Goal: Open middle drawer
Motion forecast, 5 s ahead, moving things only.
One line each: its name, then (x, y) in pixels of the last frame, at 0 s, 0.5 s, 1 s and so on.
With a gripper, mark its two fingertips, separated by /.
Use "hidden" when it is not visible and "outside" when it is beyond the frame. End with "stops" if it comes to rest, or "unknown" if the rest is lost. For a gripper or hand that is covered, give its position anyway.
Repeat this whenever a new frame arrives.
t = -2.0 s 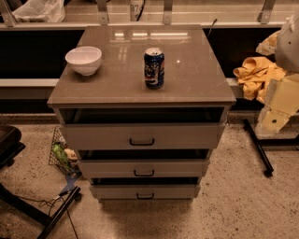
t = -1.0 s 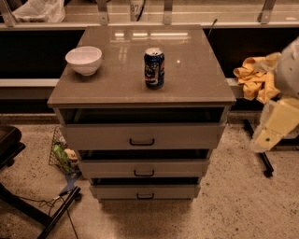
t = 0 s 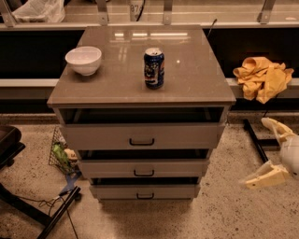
robot gripper: (262, 120)/(241, 183) (254, 125)/(235, 190) (247, 128)/(229, 194) (219, 147)/(203, 208) (192, 166)/(176, 223) (187, 162)/(171, 214) (183, 158)/(166, 205) (179, 152)/(164, 196) (181, 149)/(166, 190) (181, 149)/(166, 191) (178, 150)/(166, 189)

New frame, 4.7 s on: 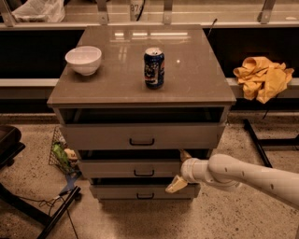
gray drawer with black handle: (143, 166) (143, 166) (143, 167) (143, 168) (143, 170) (143, 173) (143, 176) (143, 177) (143, 179) (143, 181) (143, 183)
robot gripper: (180, 149)/(166, 190) (177, 151)/(166, 188) (175, 154)/(167, 181) (172, 158)/(169, 173) (173, 163)/(170, 174) (174, 169)/(172, 179) (176, 174)/(173, 184) (177, 176)/(174, 187) (178, 181)/(177, 191) (180, 185)/(179, 195) (183, 190)/(182, 200)

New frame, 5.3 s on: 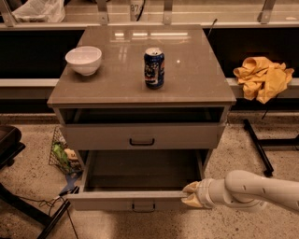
gray drawer with black handle: (143, 183) (143, 187) (143, 188) (143, 188) (143, 188) (143, 188) (143, 188) (143, 188) (143, 188) (143, 194) (142, 198)
robot gripper: (183, 190)/(182, 200) (187, 197)/(187, 206) (191, 204)/(191, 209) (189, 192)/(190, 197) (188, 180)/(188, 184) (182, 172)/(183, 177) (177, 172)/(178, 177) (175, 178)/(176, 183) (175, 187)/(176, 191) (174, 197)/(175, 202) (175, 208)/(176, 213)

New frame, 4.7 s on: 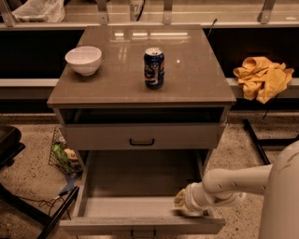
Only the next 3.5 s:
gray drawer with black handle: (143, 196) (142, 199) (142, 201) (142, 203) (142, 204) stops
robot gripper: (174, 201)/(175, 205) (176, 211)/(177, 216) (177, 218)/(178, 223) (177, 222)/(178, 227) (177, 226)/(178, 231) (177, 225)/(178, 232) (179, 212)/(181, 236) (181, 202)/(184, 237)

